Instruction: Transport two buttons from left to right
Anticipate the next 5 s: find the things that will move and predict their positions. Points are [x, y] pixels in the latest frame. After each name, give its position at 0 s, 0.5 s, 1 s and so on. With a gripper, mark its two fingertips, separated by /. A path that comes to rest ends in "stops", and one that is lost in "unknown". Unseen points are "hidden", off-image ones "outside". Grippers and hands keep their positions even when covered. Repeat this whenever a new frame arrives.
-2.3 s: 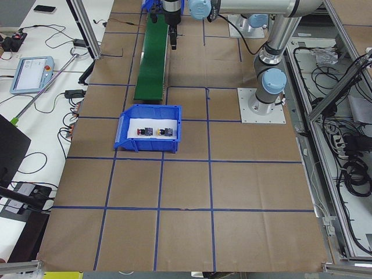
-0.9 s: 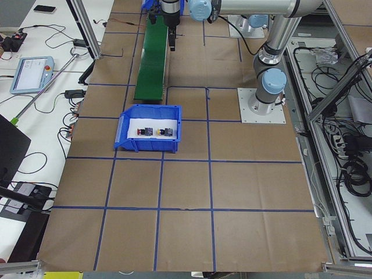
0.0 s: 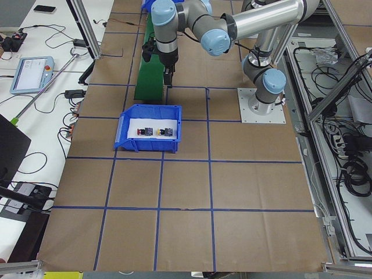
yellow push button: [165, 132] [165, 132] [165, 132] [165, 132] [165, 132] [165, 132] [165, 132] [162, 127] [159, 122] [153, 106] [146, 86]
robot's left gripper: [170, 87]/[173, 72] [166, 107]/[168, 91] [162, 120]/[163, 105] [164, 130]/[165, 115] [165, 134]/[166, 120] [165, 137]/[166, 123] [165, 138]/[166, 125] [164, 135]/[165, 129] [161, 127]/[162, 121] [154, 117]/[155, 110] [148, 90]/[149, 84]

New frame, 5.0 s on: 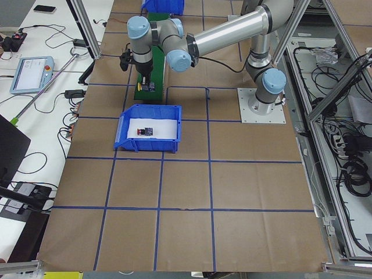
yellow push button: [146, 87] [148, 78] [150, 72] [151, 73] [151, 74] [151, 72] [151, 69] [152, 66] [152, 63] [153, 60] [153, 58]
robot's left gripper: [148, 91]/[149, 85] [151, 77]/[152, 71] [152, 76]/[152, 72] [152, 79]/[153, 74] [146, 75]/[148, 64] [146, 66]/[148, 54] [142, 74]/[144, 62] [140, 103]/[143, 89] [139, 121]/[143, 106] [140, 131]/[144, 117] [142, 136]/[145, 122]

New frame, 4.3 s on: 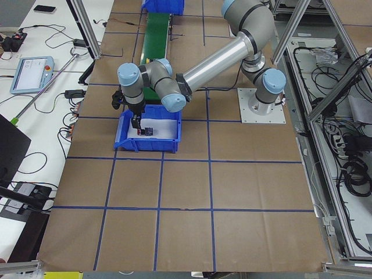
yellow push button: [153, 62] [153, 59] [153, 57] [154, 54] [154, 52] hidden hidden hidden hidden hidden hidden
red push button: [145, 132] [145, 132] [145, 132] [144, 131] [141, 129] [139, 115] [136, 101] [138, 81] [141, 73] [144, 73] [146, 75]
robot's left gripper: [139, 128]/[143, 113] [142, 134]/[145, 120] [143, 138]/[146, 124] [142, 137]/[144, 129] [139, 133]/[141, 127] [137, 120]/[138, 114] [135, 106]/[136, 99] [136, 84]/[137, 79] [139, 71]/[140, 66] [143, 76]/[144, 71] [145, 84]/[146, 79]
robot's right gripper: outside outside outside outside outside outside outside outside outside [172, 3]/outside [166, 8]/[167, 0]

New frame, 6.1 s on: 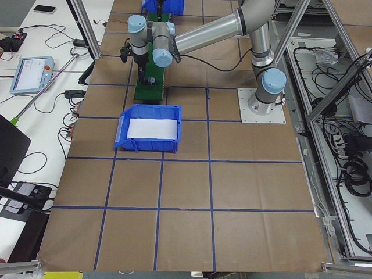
red push button: [148, 81] [149, 78] [149, 75] [149, 73] [149, 70] [150, 68] [150, 65] [151, 63] [151, 61] [151, 59] [151, 57]
robot's left gripper: [144, 82]/[145, 71] [153, 67]/[154, 55] [172, 52]/[172, 40] [177, 52]/[177, 40] stops
robot's right gripper: [160, 21]/[162, 13] [154, 28]/[155, 21] [155, 32]/[157, 25] [160, 29]/[160, 26] [153, 9]/[154, 6] outside outside outside [175, 3]/[174, 1] [175, 5]/[175, 2] [174, 4]/outside

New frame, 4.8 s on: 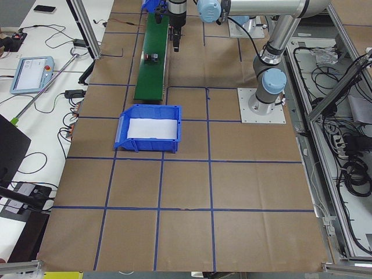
red push button: [151, 58] [152, 55] [152, 53] [152, 51] [153, 49] [153, 47] [153, 44] [154, 42] [154, 40] [154, 38] [154, 35]
robot's right gripper: [175, 4]/outside outside outside outside outside outside [161, 2]/outside [159, 9]/[161, 1] [156, 13]/[158, 6] [156, 16]/[158, 8] [155, 20]/[157, 14]

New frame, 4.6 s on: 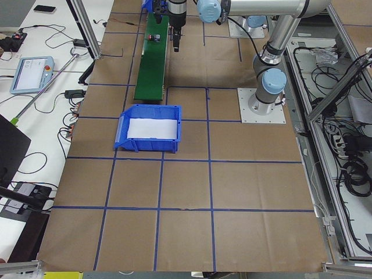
red push button: [154, 38] [155, 35] [155, 33] [155, 31] [155, 29] [156, 26] [156, 24] hidden hidden hidden hidden
robot's right gripper: [156, 16]/[158, 9] [155, 21]/[157, 14] [153, 24]/[155, 17] [153, 26]/[155, 20] [154, 29]/[156, 22] [155, 29]/[157, 23] [155, 20]/[156, 16] outside outside outside outside

